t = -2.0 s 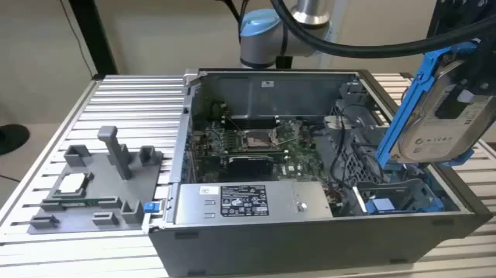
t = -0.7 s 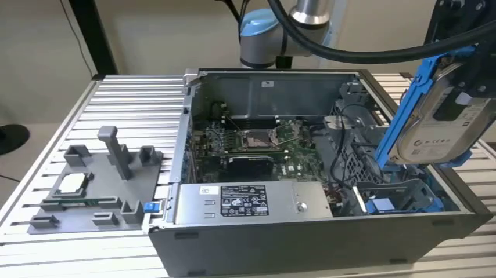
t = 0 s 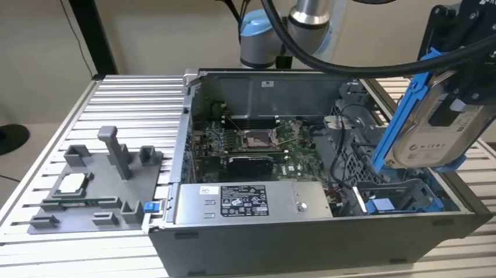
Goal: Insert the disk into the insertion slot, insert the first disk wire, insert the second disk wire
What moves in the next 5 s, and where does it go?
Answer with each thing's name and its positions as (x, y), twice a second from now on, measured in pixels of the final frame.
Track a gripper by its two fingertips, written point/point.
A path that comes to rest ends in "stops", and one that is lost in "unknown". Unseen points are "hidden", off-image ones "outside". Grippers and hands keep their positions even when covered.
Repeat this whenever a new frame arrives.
hard disk in blue caddy: (442, 115) (440, 118) (439, 121) (437, 124) (436, 125) (435, 127) (434, 129) (433, 131) (433, 132) (432, 133) (431, 135)
gripper: (431, 114)/(431, 114) (429, 117)/(429, 117) (427, 120)/(427, 120) (426, 123)/(426, 123) (425, 126)/(425, 126) (424, 129)/(424, 129) (423, 131)/(423, 131) stops

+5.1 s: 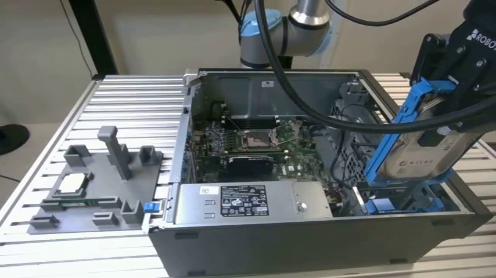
hard disk in blue caddy: (431, 136) (430, 138) (429, 139) (428, 141) (427, 143) (426, 145) (424, 147) (424, 149) stops
gripper: (421, 134)/(421, 134) (419, 136)/(419, 136) (419, 136)/(419, 136) (419, 138)/(419, 138) (418, 141)/(418, 141) (416, 144)/(416, 144) (415, 146)/(415, 146) stops

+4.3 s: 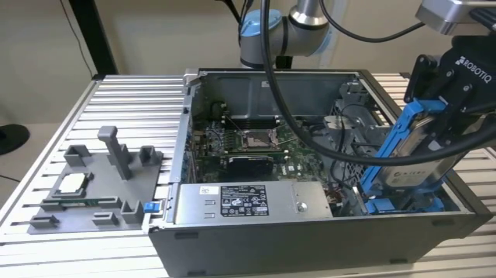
hard disk in blue caddy: (422, 150) (422, 151) (421, 153) (420, 154) (420, 155) (420, 155) (419, 156) (419, 156) (419, 157) (418, 158) (416, 160)

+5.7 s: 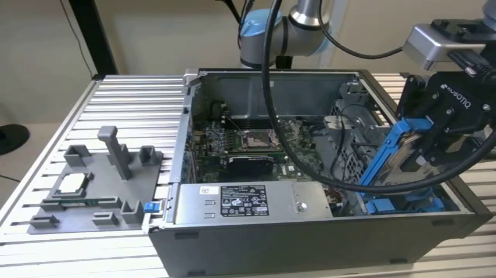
hard disk in blue caddy: (414, 164) (411, 167) (408, 171) (405, 175) (405, 175) (405, 176) (405, 176) (405, 176) (396, 189) (382, 210) (382, 210)
gripper: (404, 159)/(404, 159) (401, 164)/(401, 164) (398, 168)/(398, 168) (395, 172)/(395, 172) (394, 173)/(394, 173) (394, 173)/(394, 173) (394, 173)/(394, 173) (394, 173)/(394, 173) (386, 147)/(414, 193) stops

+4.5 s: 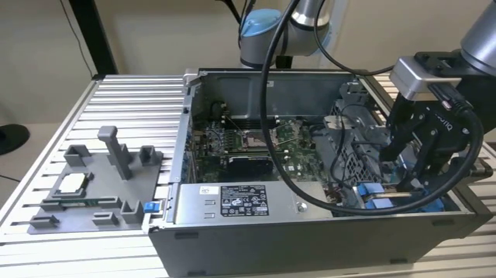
gripper: (385, 145)/(415, 194) (386, 143)/(417, 192) (390, 138)/(421, 187) (403, 157)/(405, 160) (405, 158)/(405, 158) (404, 157)/(404, 157) (400, 153)/(400, 153) (398, 151)/(398, 151) (396, 147)/(396, 147) (384, 117)/(414, 162) (380, 116)/(408, 159)

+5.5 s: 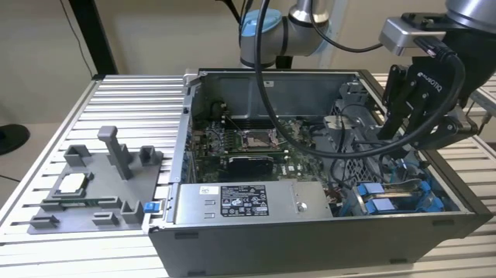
gripper: (381, 120)/(411, 162) (381, 121)/(411, 163) (381, 122)/(410, 164) (380, 122)/(408, 164) (380, 122)/(408, 164) (380, 123)/(408, 165) (380, 123)/(408, 165) (388, 147)/(390, 149) stops

